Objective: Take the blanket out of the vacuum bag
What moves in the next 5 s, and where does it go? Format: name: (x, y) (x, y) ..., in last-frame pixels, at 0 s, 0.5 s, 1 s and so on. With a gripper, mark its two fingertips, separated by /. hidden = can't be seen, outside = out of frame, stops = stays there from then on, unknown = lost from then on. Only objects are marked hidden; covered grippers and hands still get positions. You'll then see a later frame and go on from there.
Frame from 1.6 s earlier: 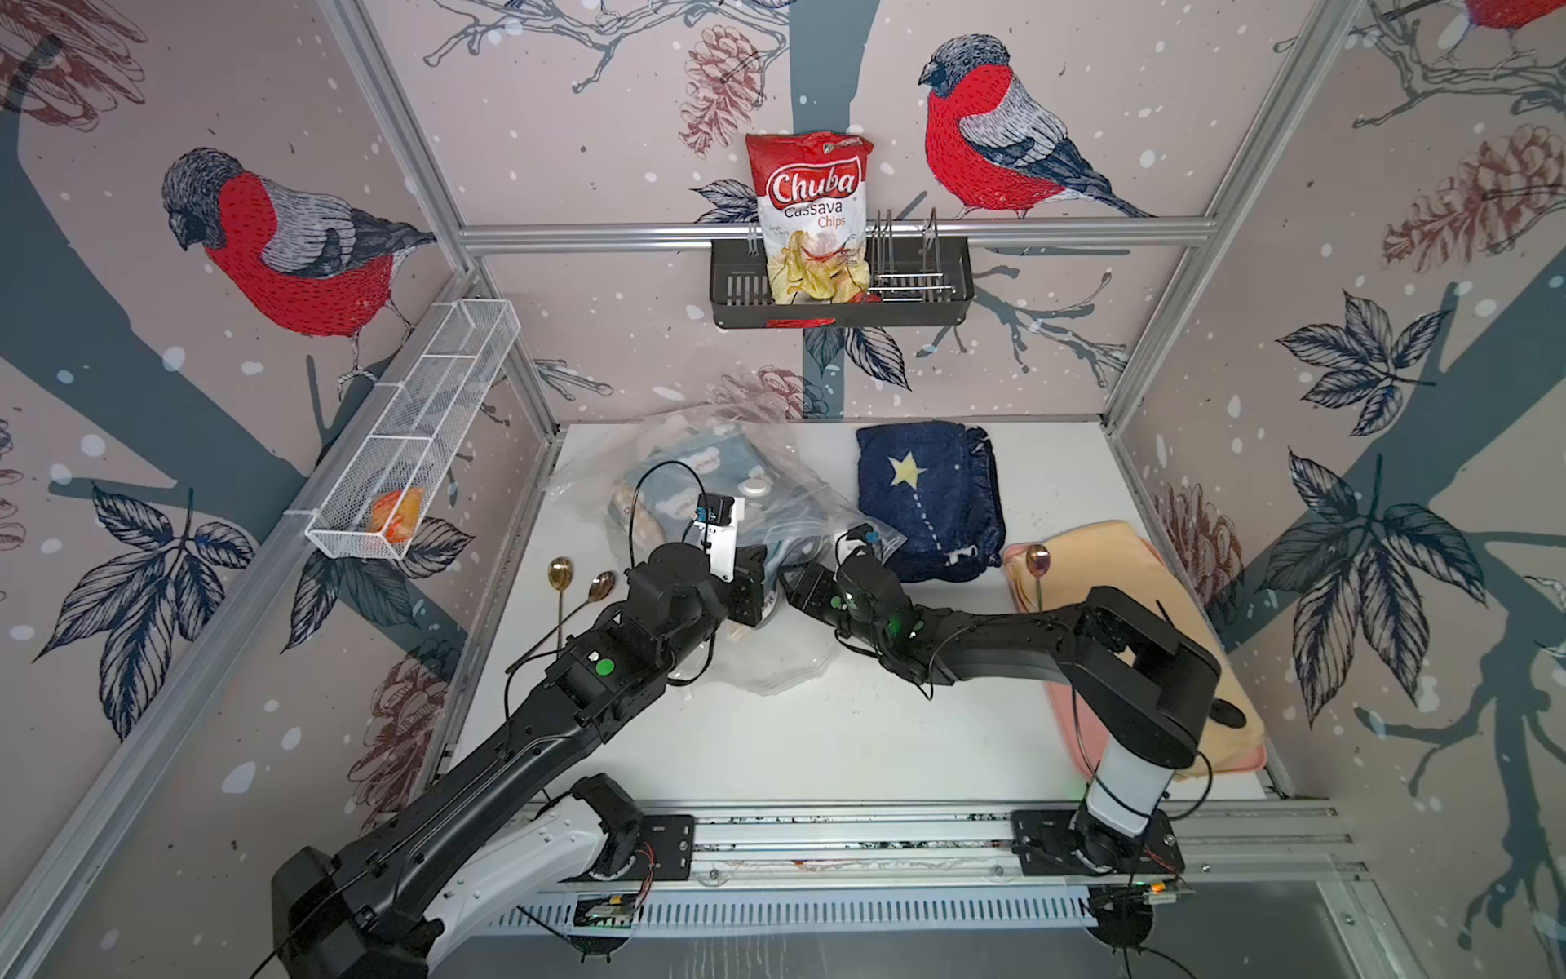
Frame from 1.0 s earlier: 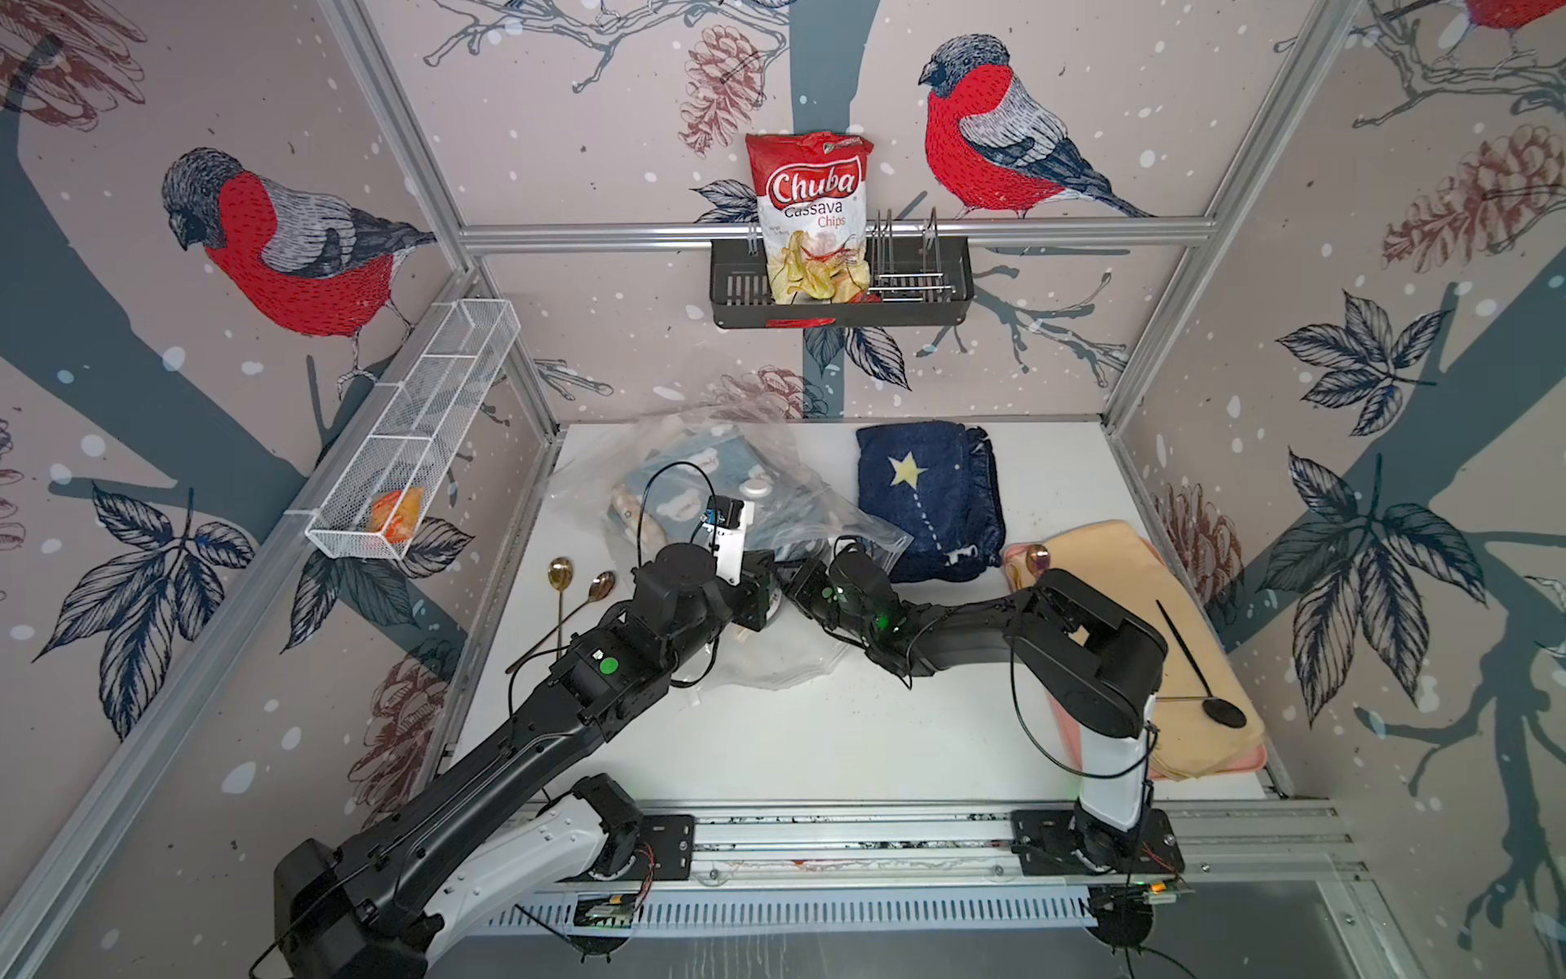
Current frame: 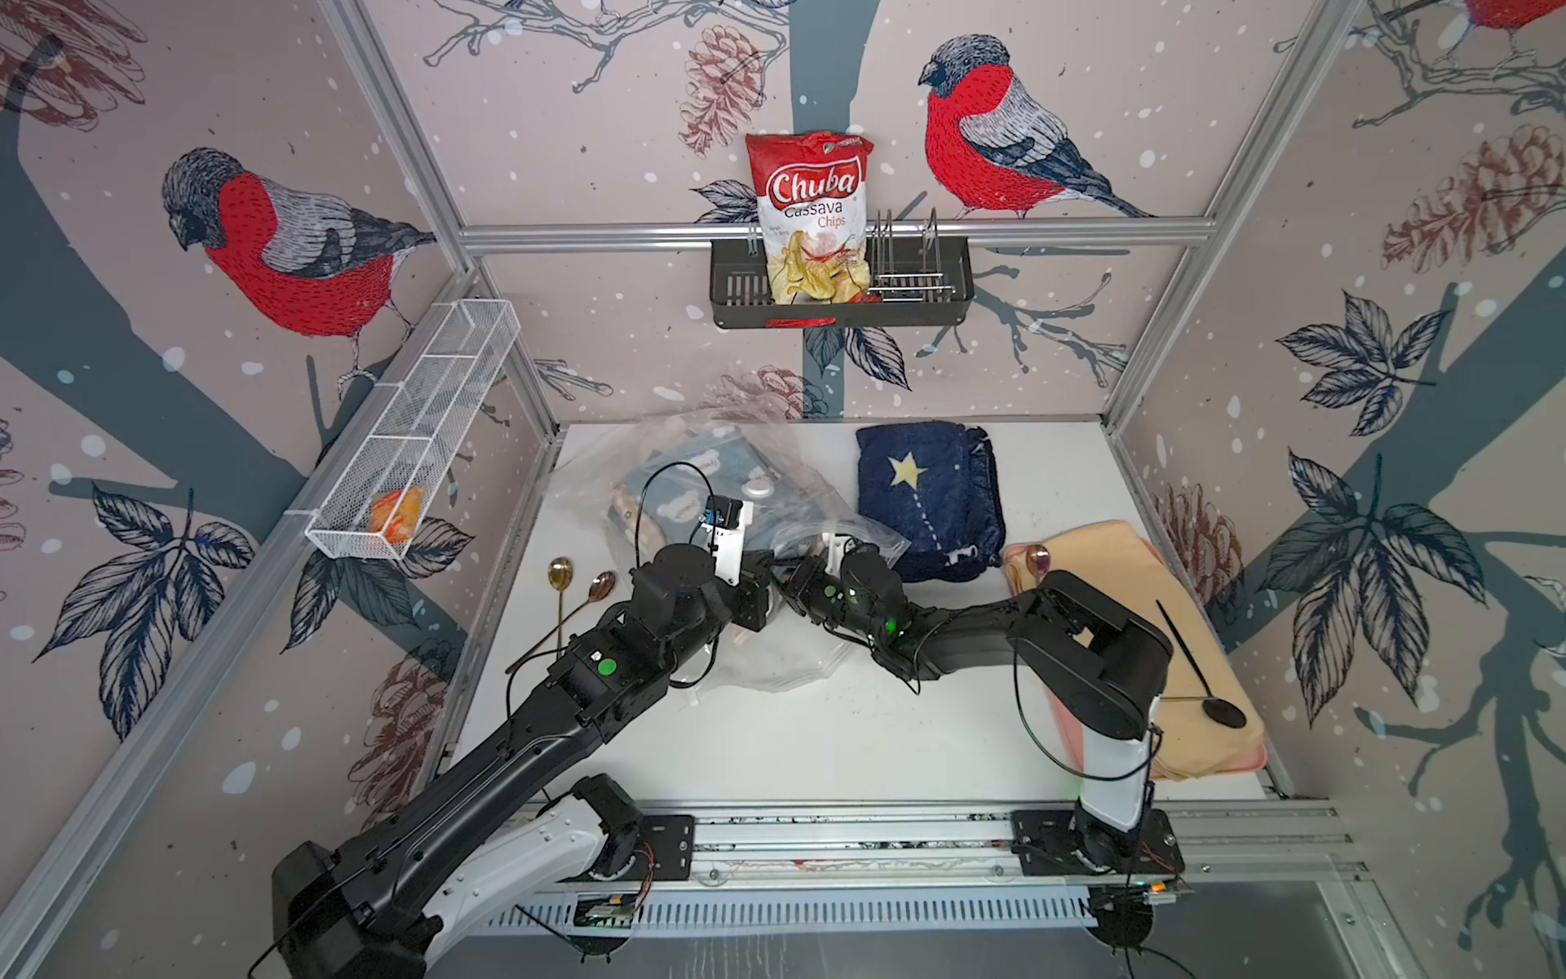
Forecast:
light blue cloud-print blanket: (727, 507) (727, 507) (727, 507) (727, 507) (742, 530) (770, 570) (807, 593) (872, 534) (942, 488) (975, 452) (954, 393)
robot's left gripper: (771, 554)/(773, 555) (771, 554)/(773, 555) (771, 554)/(773, 555) (769, 553)/(770, 553) (765, 550)/(766, 551) (757, 546)/(758, 547) (751, 544)/(752, 545) (747, 542)/(748, 542) stops
robot's right gripper: (762, 564)/(767, 571) (766, 556)/(775, 572) (754, 544)/(764, 561) (755, 544)/(755, 545) (752, 561)/(752, 562) (770, 588)/(771, 588) (802, 570)/(803, 570) (876, 481)/(877, 481) (979, 373)/(980, 374) (1000, 419)/(1001, 419) (971, 332)/(972, 333)

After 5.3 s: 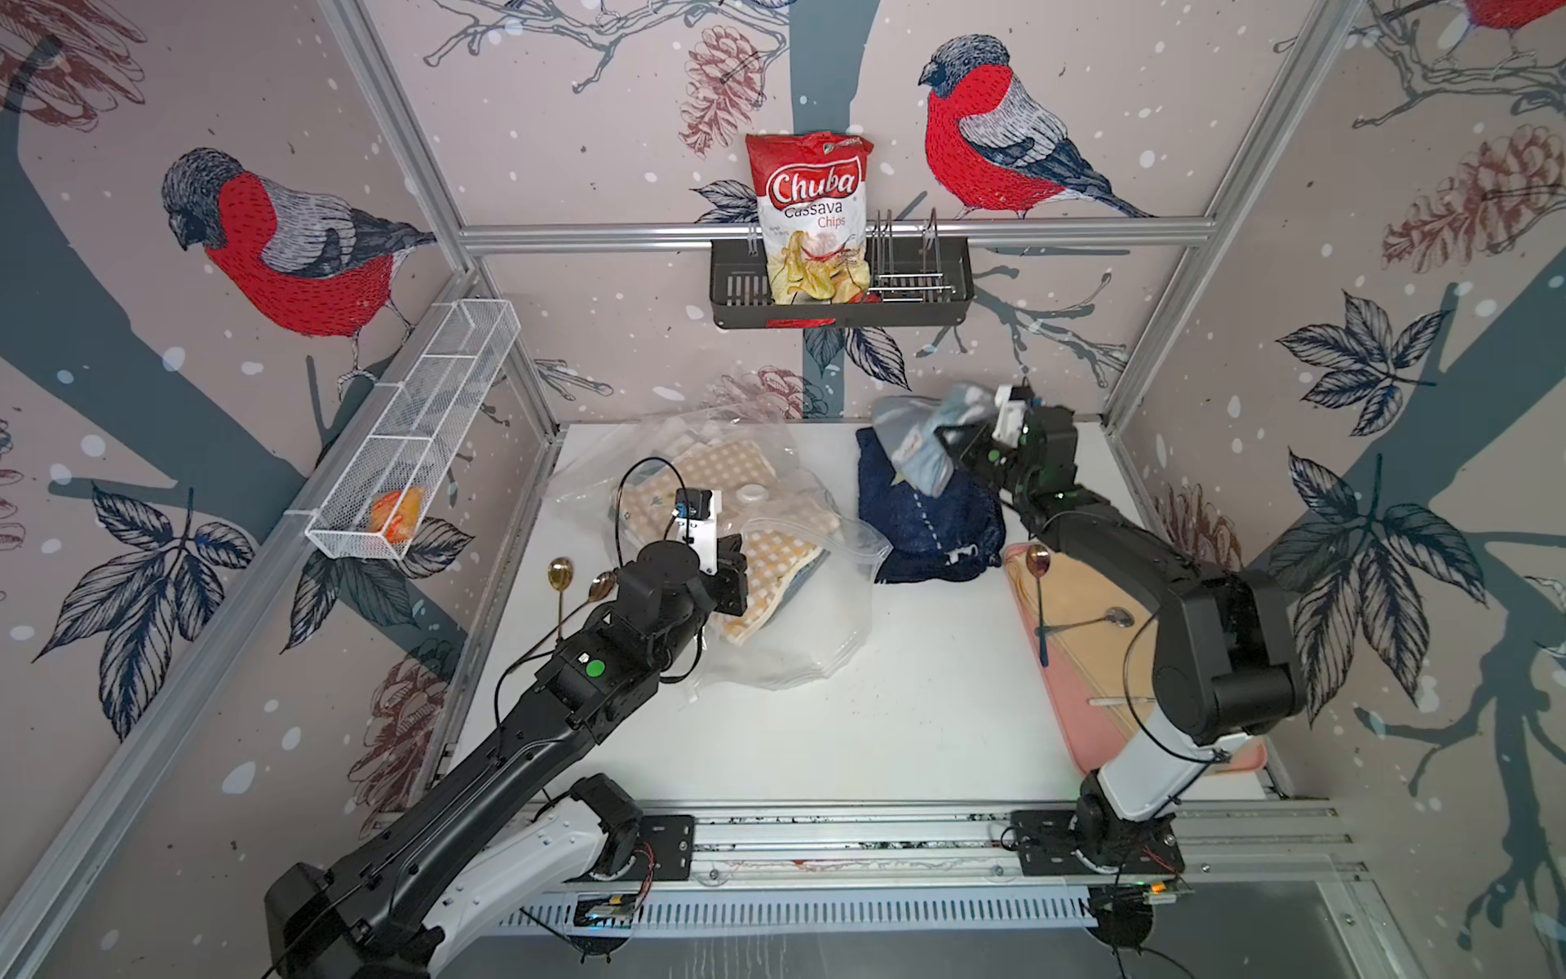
light blue cloud-print blanket: (932, 438) (927, 485) (932, 497) stops
robot's right gripper: (936, 433)/(937, 434) (925, 502)/(926, 504) (945, 559)/(965, 586) (889, 507)/(893, 508) (886, 543)/(912, 543) (898, 548)/(903, 548) (900, 527)/(901, 527) (870, 524)/(872, 525) (861, 518)/(886, 523) (958, 492)/(990, 507) (963, 511)/(989, 528)

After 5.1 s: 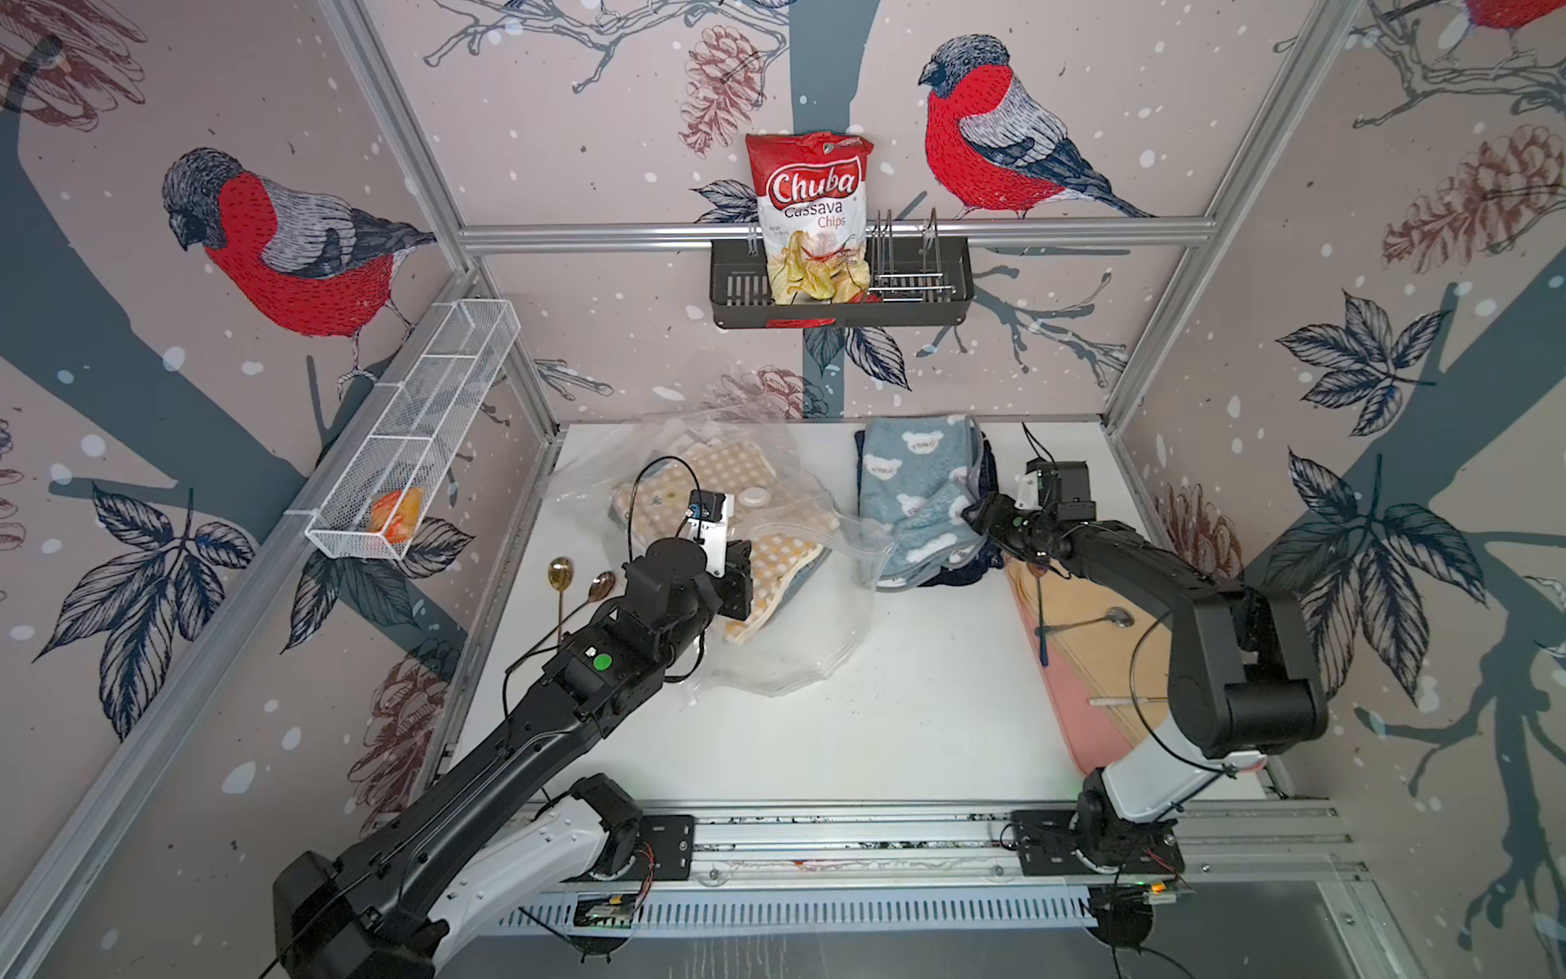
robot's left gripper: (742, 544)/(749, 545) (747, 547)/(753, 548) (751, 548)/(756, 549) (743, 557)/(766, 565) (741, 594)/(785, 615) (746, 579)/(747, 579) (744, 578)/(745, 578) (759, 583)/(760, 583) stops
robot's right gripper: (963, 514)/(987, 530) (980, 522)/(981, 523) (992, 546)/(993, 547) (981, 537)/(1002, 549) (889, 569)/(908, 575) (851, 621)/(862, 629) (804, 598)/(813, 610) (779, 587)/(789, 601) (766, 583)/(773, 593) (756, 577)/(761, 584) (762, 571)/(768, 581)

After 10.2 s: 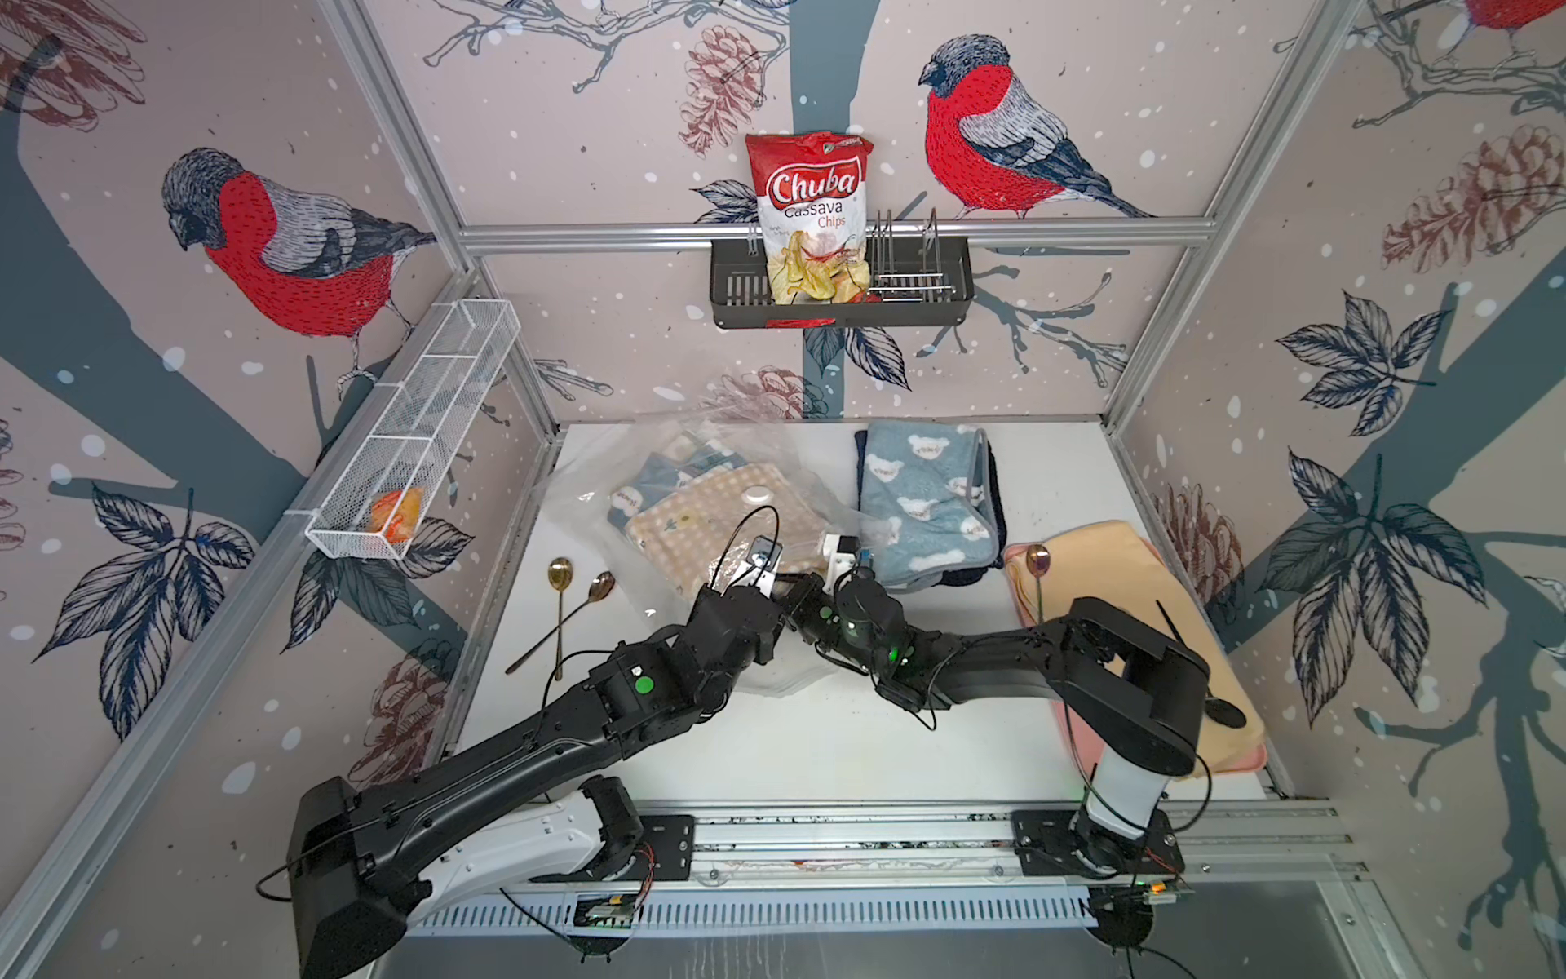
orange checkered blanket: (734, 538) (812, 617) (896, 549) (977, 471) (987, 463) (943, 469) (923, 482) (923, 499) stops
robot's left gripper: (754, 580)/(761, 583) (749, 577)/(757, 580) (738, 570)/(746, 573) (736, 569)/(741, 571) (731, 568)/(734, 569) (725, 564)/(728, 565) (727, 565)/(732, 567) (712, 560)/(713, 560) (669, 550)/(670, 550) stops
robot's right gripper: (758, 577)/(759, 578) (809, 591)/(810, 591) (914, 499)/(915, 499) (1015, 396)/(1015, 396) (1013, 425)/(1014, 426) (968, 354)/(969, 355) (920, 500)/(925, 504) (944, 547)/(969, 569) (961, 490)/(990, 505) (838, 460)/(864, 455) (846, 485)/(873, 474)

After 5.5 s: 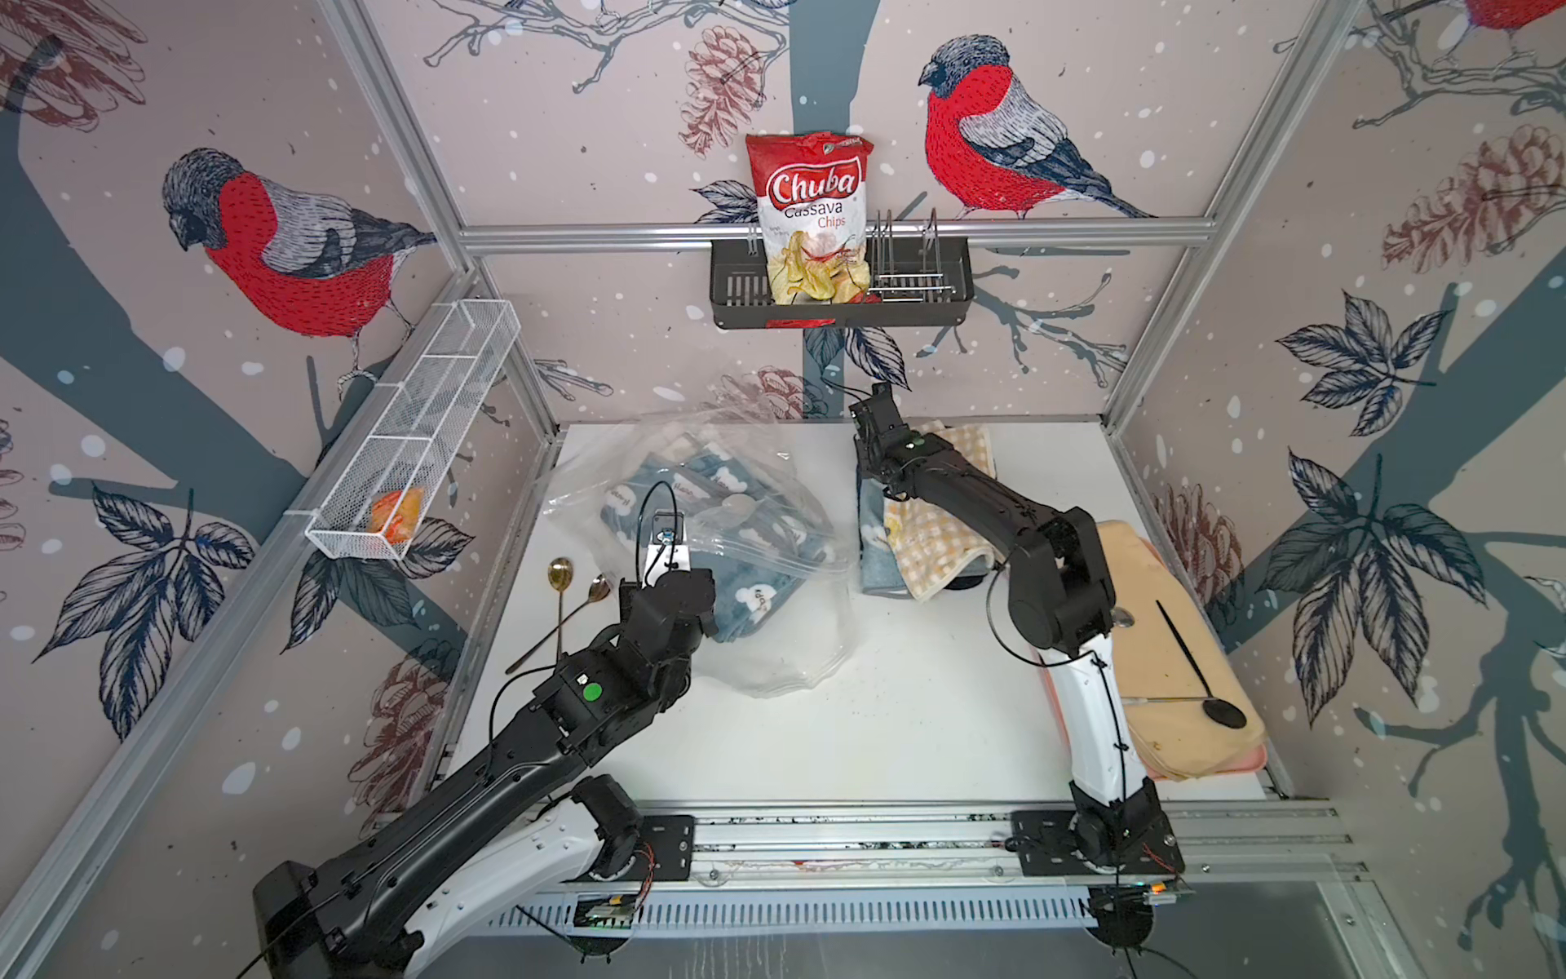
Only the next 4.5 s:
robot's right gripper: (888, 449)/(889, 449) (887, 426)/(888, 427) (877, 428)/(909, 436) (868, 474)/(887, 474) (874, 547)/(903, 544) (888, 558)/(908, 556) (884, 545)/(884, 545) (847, 550)/(857, 550) (868, 521)/(898, 526) (969, 532)/(1001, 549)

